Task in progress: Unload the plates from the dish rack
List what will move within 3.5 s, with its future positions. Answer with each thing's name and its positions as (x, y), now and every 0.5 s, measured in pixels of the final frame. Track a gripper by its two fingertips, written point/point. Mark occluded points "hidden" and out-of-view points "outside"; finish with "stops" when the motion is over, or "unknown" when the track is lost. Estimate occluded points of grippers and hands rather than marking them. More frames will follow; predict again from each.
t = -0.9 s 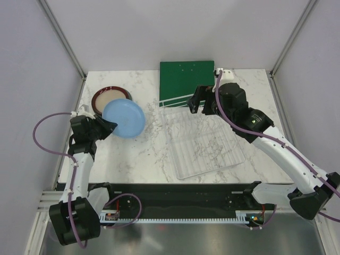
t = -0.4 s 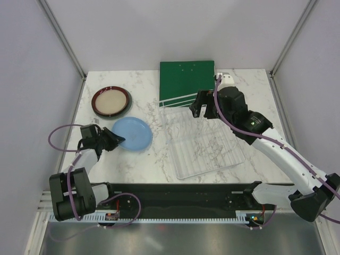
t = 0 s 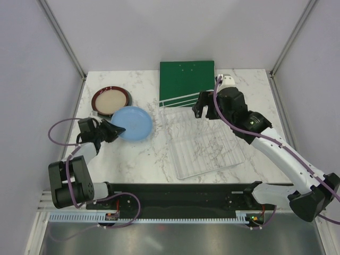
blue plate: (132, 123) (114, 103) (108, 95) (109, 97) stops
robot's left gripper: (123, 130)/(124, 129) (103, 106)/(104, 104) (102, 101)/(103, 95) (100, 107)/(105, 94) (92, 112)/(100, 99) (90, 103)/(102, 94) (99, 114)/(116, 117) (97, 117)/(116, 119)
robot's right gripper: (194, 108)/(211, 107) (194, 109)/(211, 108) (192, 111)/(209, 110) (193, 108)/(209, 107) (194, 109)/(211, 109) (212, 106)/(232, 106) (235, 116)/(257, 119) (236, 118)/(258, 120)

